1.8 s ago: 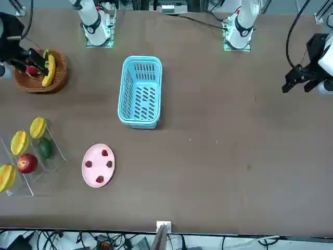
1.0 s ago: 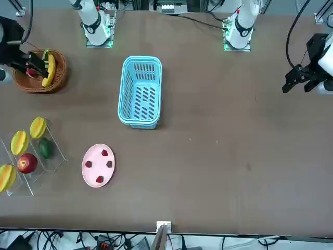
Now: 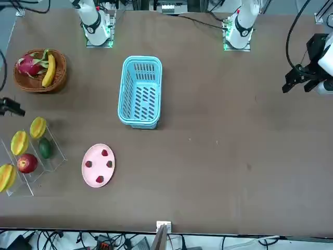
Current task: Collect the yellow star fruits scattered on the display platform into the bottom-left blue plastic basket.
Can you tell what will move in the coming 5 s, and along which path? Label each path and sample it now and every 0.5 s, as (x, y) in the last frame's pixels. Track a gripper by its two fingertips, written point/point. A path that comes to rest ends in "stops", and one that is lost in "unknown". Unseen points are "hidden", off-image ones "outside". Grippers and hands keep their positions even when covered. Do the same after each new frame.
yellow star fruit: (6, 178) (6, 178) (6, 178) (6, 178) (6, 178) (6, 178) (6, 178) (6, 178) (6, 179) (6, 174) (14, 154)
left gripper: (24, 114)/(19, 106) (16, 141)/(12, 133) (9, 160)/(5, 151) (5, 168)/(2, 158) (6, 172)/(2, 163) (9, 174)/(4, 166) (11, 176)/(6, 168) (9, 177)/(4, 170) (6, 178)/(1, 170) (5, 173)/(1, 166) (12, 154)/(9, 149)

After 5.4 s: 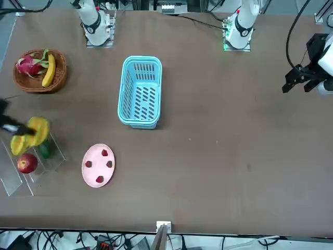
yellow star fruit: (37, 131) (92, 106) (125, 89) (140, 84) (150, 86) (149, 90) stops
left gripper: (35, 133)/(32, 129) (94, 107)/(91, 103) (131, 87)/(125, 87) (135, 85)/(132, 84) (112, 95)/(113, 90) (72, 108)/(70, 103) (35, 114)/(31, 108) (22, 126)/(17, 119) (19, 133)/(14, 126) (19, 139)/(14, 132) (20, 141)/(15, 134)

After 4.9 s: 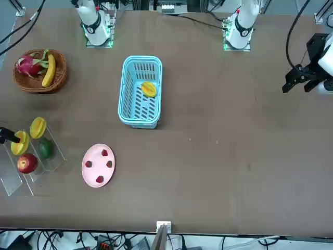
yellow star fruit: (20, 143) (20, 143) (20, 142) (22, 139) (23, 137) (28, 123) (52, 104) (98, 95) (126, 94) (133, 98) (139, 101)
left gripper: (20, 141)/(15, 134) (21, 142)/(16, 135) (23, 142)/(18, 135) (23, 141)/(18, 134) (23, 139)/(19, 133) (27, 126)/(24, 121) (52, 108)/(48, 104) (98, 99)/(95, 95) (120, 97)/(117, 93) (109, 100)/(106, 95) (99, 103)/(96, 98)

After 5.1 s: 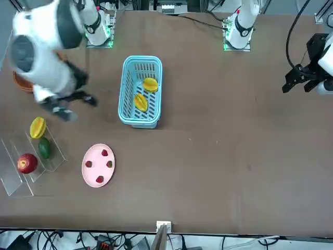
yellow star fruit: (38, 128) (38, 128) (38, 128) (38, 128) (38, 128) (38, 128) (38, 128) (38, 128) (38, 128) (38, 124) (53, 116)
left gripper: (96, 104)/(93, 98) (70, 115)/(67, 110) (44, 126)/(40, 121) (37, 124)/(35, 119) (38, 122)/(36, 117) (39, 123)/(37, 118) (40, 125)/(38, 120) (40, 127)/(39, 122) (39, 127)/(37, 122) (38, 124)/(36, 119) (54, 116)/(51, 112)

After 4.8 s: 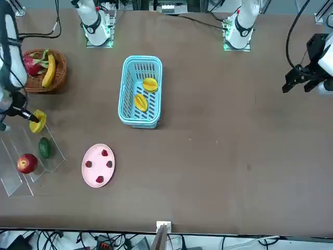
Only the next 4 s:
yellow star fruit: (38, 121) (68, 110) (98, 100) (129, 89) (132, 90) (135, 90) stops
left gripper: (38, 121)/(36, 117) (70, 110)/(67, 107) (102, 99)/(97, 96) (134, 87)/(128, 85) (114, 84)/(110, 80) (95, 80)/(91, 75) (76, 77)/(73, 71) (58, 76)/(57, 71) (40, 76)/(41, 71)

